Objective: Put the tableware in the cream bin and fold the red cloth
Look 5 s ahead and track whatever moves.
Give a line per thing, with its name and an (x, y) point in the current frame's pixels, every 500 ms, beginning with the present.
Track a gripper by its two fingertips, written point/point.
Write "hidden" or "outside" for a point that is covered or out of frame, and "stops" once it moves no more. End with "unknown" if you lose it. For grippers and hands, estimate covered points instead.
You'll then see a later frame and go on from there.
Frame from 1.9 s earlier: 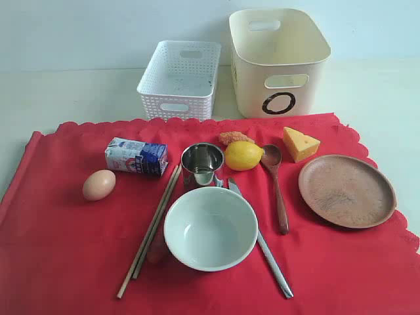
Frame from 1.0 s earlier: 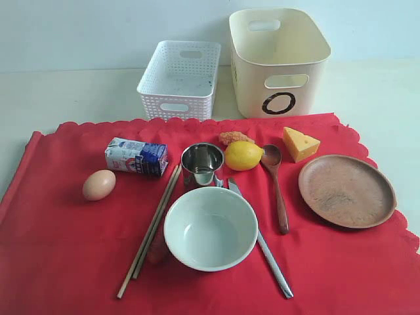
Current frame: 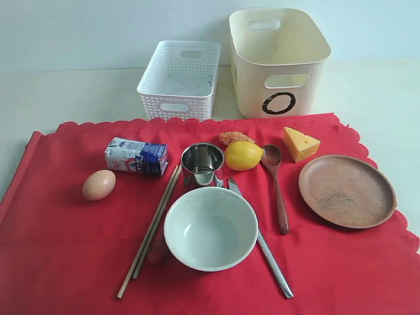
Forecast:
black robot gripper: outside outside outside (373, 165)/(376, 150) (321, 171)/(322, 158) (247, 164)/(246, 152) (199, 122)/(196, 110) (167, 124)/(160, 112) (110, 173)/(99, 153) (120, 185)/(113, 160) (126, 188)/(125, 159)

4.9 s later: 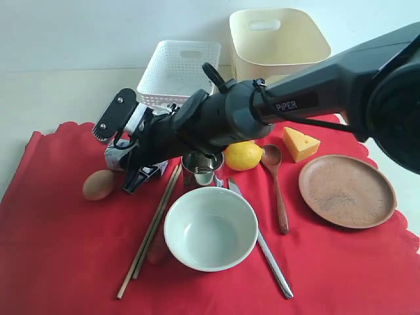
blue and white milk carton: (136, 157) (132, 148) (120, 82) (147, 55) (165, 52) (170, 61) (173, 67) (178, 89) (179, 94) stops
black robot gripper: (127, 190)/(125, 161) (121, 181)/(121, 150) (105, 119)/(106, 89) (115, 80)/(127, 51) (128, 69)/(145, 43) (135, 76)/(151, 51) (136, 77)/(152, 53) (138, 68)/(149, 45) (125, 62)/(134, 38) (104, 85)/(113, 60) (81, 116)/(92, 89)

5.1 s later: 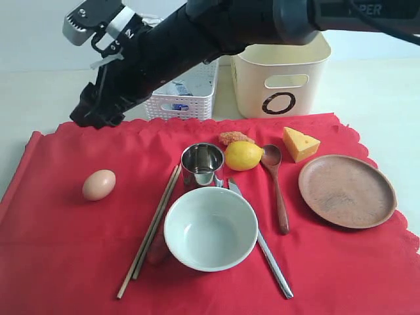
brown egg: (99, 185) (96, 187) (93, 189) (93, 189) (95, 187) (94, 188) (87, 155) (97, 90) hidden hidden hidden
black robot gripper: (77, 122)/(88, 95) (85, 164)/(88, 135) (94, 206)/(88, 176) (97, 222)/(90, 189) (98, 220)/(92, 186) (98, 221)/(91, 186) (89, 190)/(84, 157) (88, 124)/(90, 92) (120, 84)/(128, 55) (137, 80)/(148, 54) (142, 75)/(155, 50)

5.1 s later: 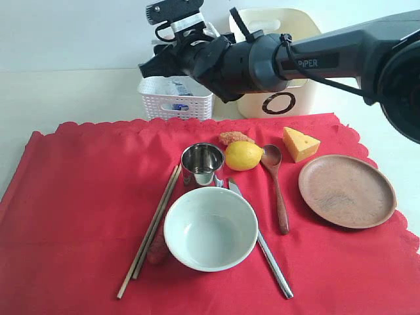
yellow cheese wedge: (301, 144) (301, 144) (301, 144) (301, 144) (301, 144) (301, 144) (301, 144) (301, 144) (303, 145) (302, 143) (295, 132)
black robot gripper: (142, 73)/(156, 49) (145, 74)/(155, 51) (148, 77)/(154, 52) (152, 82)/(155, 50) (177, 90)/(179, 59) (237, 89)/(259, 83) (266, 103)/(293, 103) (264, 125)/(291, 127) (264, 141)/(290, 144) (263, 140)/(290, 143) (261, 124)/(288, 128)

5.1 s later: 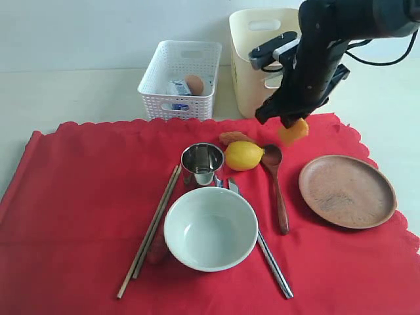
yellow cheese wedge: (293, 129) (215, 107) (185, 56) (182, 54) (199, 80) (203, 88) stops
black robot gripper: (260, 119)/(287, 124) (207, 79)/(215, 98) (186, 29)/(187, 48) (172, 37)/(184, 50) (170, 43)/(191, 56) (171, 40)/(193, 51) (171, 35)/(193, 43) (211, 66)/(218, 43) (239, 107)/(239, 72) (252, 149)/(253, 120) (245, 172)/(249, 144)

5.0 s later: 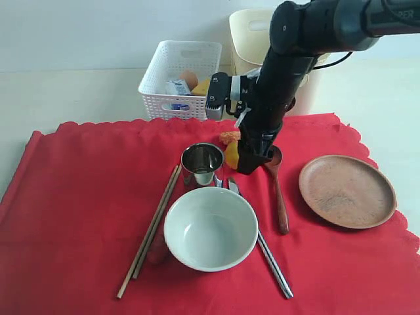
yellow lemon: (243, 156) (242, 155) (242, 155) (242, 149) (236, 120) (209, 84) (195, 74) (187, 70) (189, 72) (192, 75) (193, 74)
black robot gripper: (245, 172)/(249, 144) (238, 172)/(245, 144) (238, 172)/(245, 144) (238, 166)/(245, 139) (230, 135)/(236, 109) (190, 90)/(198, 63) (170, 78)/(179, 53) (159, 78)/(170, 54) (161, 80)/(171, 57) (161, 70)/(170, 50) (149, 66)/(157, 45)

